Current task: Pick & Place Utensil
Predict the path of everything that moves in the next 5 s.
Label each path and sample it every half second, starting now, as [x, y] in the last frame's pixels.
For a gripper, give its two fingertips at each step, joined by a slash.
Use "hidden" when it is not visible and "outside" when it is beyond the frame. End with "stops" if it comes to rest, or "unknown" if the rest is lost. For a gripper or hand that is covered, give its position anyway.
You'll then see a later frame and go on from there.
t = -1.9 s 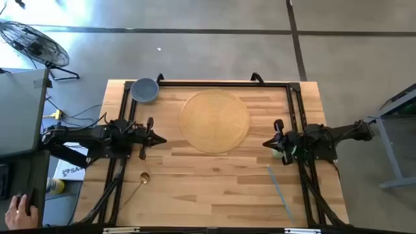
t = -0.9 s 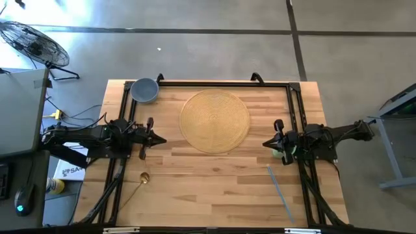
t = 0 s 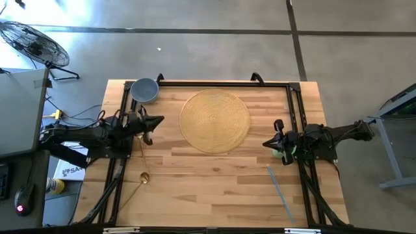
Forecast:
robot's left gripper: [164, 118]/[164, 118] [168, 106]/[168, 106] [158, 86]/[158, 86] [159, 77]/[159, 77] [158, 79]/[161, 80] [154, 86]/[159, 87] [154, 93]/[160, 94] [154, 94]/[159, 96] [155, 95]/[157, 96] [158, 97]/[158, 97] [163, 101]/[163, 101]

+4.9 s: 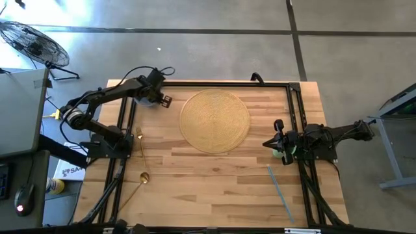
blue-gray bowl: [147, 93] [163, 99] [182, 105] [199, 110] [213, 114] stops
robot's left gripper: [161, 99]/[162, 99] [175, 107]/[175, 107] [190, 116]/[190, 116] [210, 126]/[210, 126] [210, 130]/[209, 130] [214, 126]/[214, 126] [212, 126]/[212, 126] [214, 127]/[214, 128] [215, 124]/[214, 129] [217, 123]/[217, 129] [192, 139]/[192, 146]

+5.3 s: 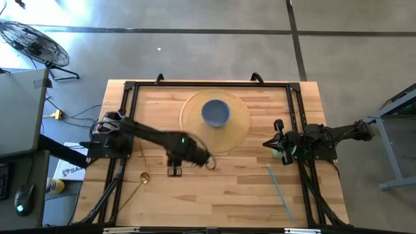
gold spoon: [136, 190] [136, 190] [136, 190] [136, 190] [136, 190] [136, 190] [137, 189] [148, 183] [179, 173] [192, 173] [193, 172]
robot's left gripper: [172, 153]/[172, 160] [140, 175]/[142, 181] [132, 188]/[134, 193] [136, 187]/[138, 190] [139, 184]/[141, 186] [138, 185]/[140, 188] [140, 186]/[141, 188] [150, 179]/[151, 180] [188, 167]/[188, 168] [200, 169]/[200, 170] [199, 165]/[200, 170]

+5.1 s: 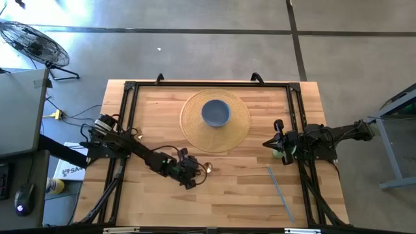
gold spoon: [193, 172] [192, 171] [192, 170] [198, 156] [207, 140] [208, 110] [210, 112] [211, 114] stops
robot's left gripper: [199, 165]/[200, 170] [198, 166]/[199, 169] [201, 166]/[201, 169] [202, 166]/[202, 167] [214, 139]/[214, 139] [216, 109]/[217, 110] [217, 112]/[218, 112] [217, 113]/[217, 113] [216, 114]/[216, 115] [215, 106]/[216, 107] [186, 116]/[188, 118]

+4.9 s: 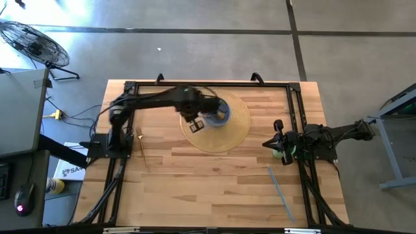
gold fork: [142, 148] [142, 148] [142, 148] [142, 148] [142, 148] [143, 148] [148, 148] [166, 147] [174, 147] stops
robot's left gripper: [188, 112]/[189, 114] [155, 140]/[156, 142] [146, 147]/[148, 148] [145, 149]/[147, 149] [142, 148]/[144, 148] [141, 147]/[143, 147] [146, 147]/[148, 147] [173, 149]/[174, 150] [177, 143]/[179, 144] [178, 141]/[182, 144] [179, 142]/[184, 145]

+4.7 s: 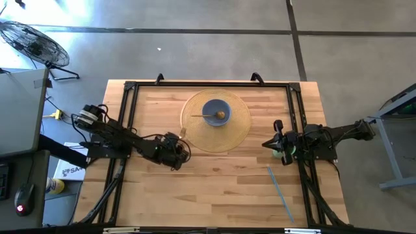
gold fork: [174, 146] [173, 146] [173, 146] [172, 146] [177, 143] [184, 138] [200, 124] [210, 116] stops
robot's left gripper: [178, 141]/[183, 144] [177, 139]/[181, 142] [176, 141]/[181, 143] [177, 141]/[178, 141] [176, 141]/[176, 141] [194, 133]/[195, 134] [213, 115]/[213, 115] [212, 113]/[212, 114] [213, 115]/[213, 115] [214, 115]/[217, 117] [216, 107]/[219, 110]

